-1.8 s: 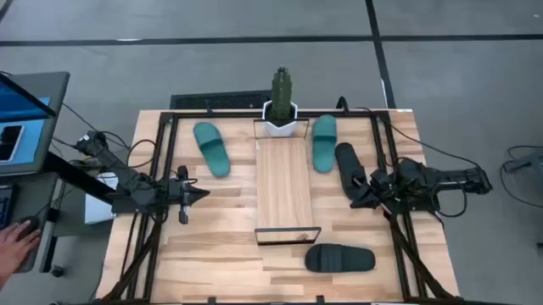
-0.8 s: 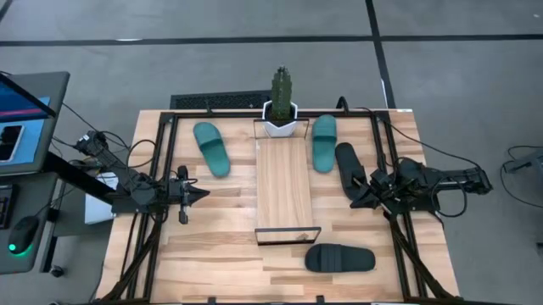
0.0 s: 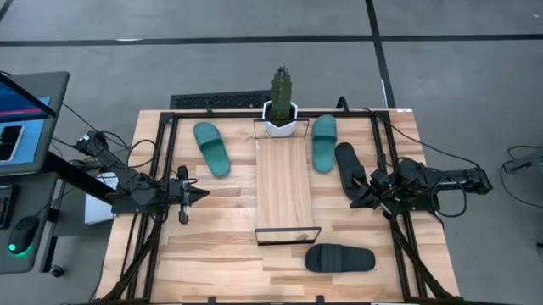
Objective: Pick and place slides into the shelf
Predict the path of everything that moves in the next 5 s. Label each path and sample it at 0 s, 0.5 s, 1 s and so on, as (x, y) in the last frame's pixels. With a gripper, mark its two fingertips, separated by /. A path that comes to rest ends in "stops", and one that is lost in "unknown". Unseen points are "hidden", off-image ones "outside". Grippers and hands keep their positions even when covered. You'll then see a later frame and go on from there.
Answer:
robot's left gripper: (210, 193)/(210, 193) (210, 193)/(210, 193) (211, 191)/(211, 191) (211, 189)/(211, 189) (171, 157)/(171, 157) (200, 136)/(200, 136) (230, 181)/(230, 181) (220, 177)/(220, 177) (222, 184)/(222, 184) (232, 187)/(232, 187) (220, 177)/(220, 177)

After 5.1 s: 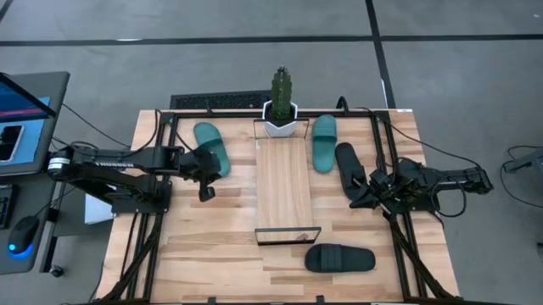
teal slide sandal: (211, 149) (211, 149) (211, 149) (212, 149) (212, 149) (213, 148) (212, 159) (214, 163) (224, 156) (241, 155) (261, 159)
robot's left gripper: (220, 177)/(220, 177) (222, 173)/(223, 174) (221, 169)/(223, 177) (219, 170)/(221, 180) (219, 170)/(221, 179) (218, 177)/(218, 179) (210, 190)/(210, 191) (210, 189)/(210, 190) (212, 176)/(211, 177) (210, 182)/(210, 183) (225, 197)/(225, 197)

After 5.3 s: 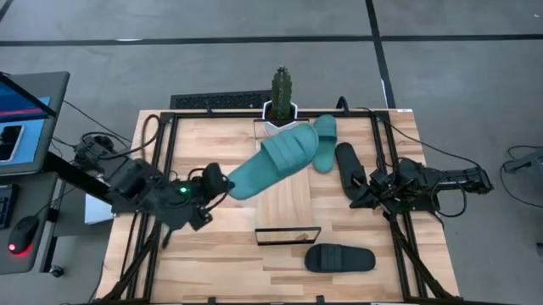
teal slide sandal: (273, 161) (277, 171) (281, 182) (285, 192) (285, 202) (284, 211) (288, 218) (290, 222) stops
robot's left gripper: (231, 185)/(231, 185) (232, 177)/(232, 177) (238, 190)/(238, 190) (247, 198)/(247, 198) (251, 206)/(250, 206) (247, 216)/(247, 216) (253, 222)/(252, 222) (254, 224)/(254, 224) (254, 225)/(254, 225) stops

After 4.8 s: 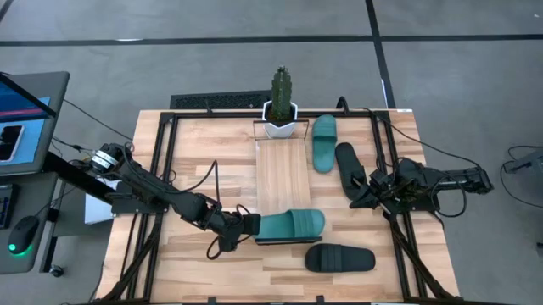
robot's left gripper: (253, 226)/(252, 226) (253, 228)/(250, 228) (254, 227)/(250, 227) (254, 228)/(249, 228) (255, 227)/(249, 227) (256, 217)/(251, 218) (247, 189)/(244, 192) (226, 142)/(230, 150) (218, 136)/(222, 144) (215, 132)/(219, 138) (214, 131)/(219, 138)
robot's right gripper: (351, 206)/(351, 206) (351, 206)/(351, 206) (351, 206)/(351, 206) (351, 206)/(351, 206) (351, 206)/(351, 206) (351, 206)/(351, 206) (351, 206)/(351, 206) (350, 205)/(350, 205) (362, 165)/(362, 165) (404, 149)/(404, 149) (391, 135)/(391, 135)

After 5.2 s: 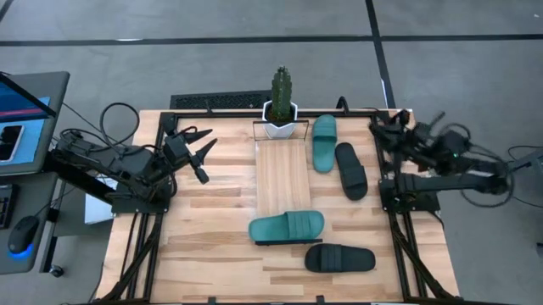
robot's left gripper: (214, 130)/(218, 137) (206, 120)/(212, 126) (208, 115)/(214, 121) (209, 117)/(214, 123) (209, 118)/(214, 123) (209, 118)/(214, 123) (209, 118)/(214, 123) (209, 118)/(214, 123) (209, 118)/(214, 123) (210, 119)/(216, 125) (211, 122)/(217, 127)
robot's right gripper: (368, 125)/(368, 125) (354, 102)/(354, 102) (349, 102)/(349, 102) (339, 113)/(339, 113) (331, 118)/(331, 118) (331, 121)/(335, 118) (332, 122)/(340, 116) (330, 123)/(339, 119) (326, 127)/(335, 124) (333, 125)/(333, 125) (342, 120)/(342, 120)

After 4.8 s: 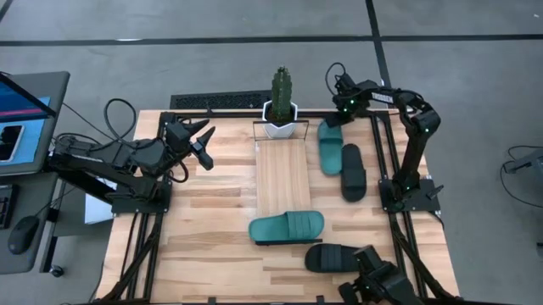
teal slide sandal: (330, 147) (336, 139) (339, 127) (344, 109) (353, 84) (350, 79) (343, 87) (335, 94) (330, 97) (327, 103) (326, 104)
robot's left gripper: (210, 120)/(216, 126) (211, 122)/(217, 128) (215, 126)/(220, 132) (222, 133)/(226, 139) (249, 136)/(253, 143) (256, 135)/(261, 143) (257, 126)/(262, 134) (266, 131)/(270, 141) (283, 132)/(290, 146) (288, 127)/(295, 141) (289, 130)/(292, 134)
robot's right gripper: (338, 125)/(338, 125) (346, 114)/(346, 114) (352, 102)/(352, 102) (366, 85)/(366, 85) (384, 62)/(384, 62) (381, 58)/(381, 58) (372, 70)/(372, 70) (365, 71)/(365, 71) (361, 74)/(361, 74) (359, 79)/(359, 79) (354, 80)/(354, 80)

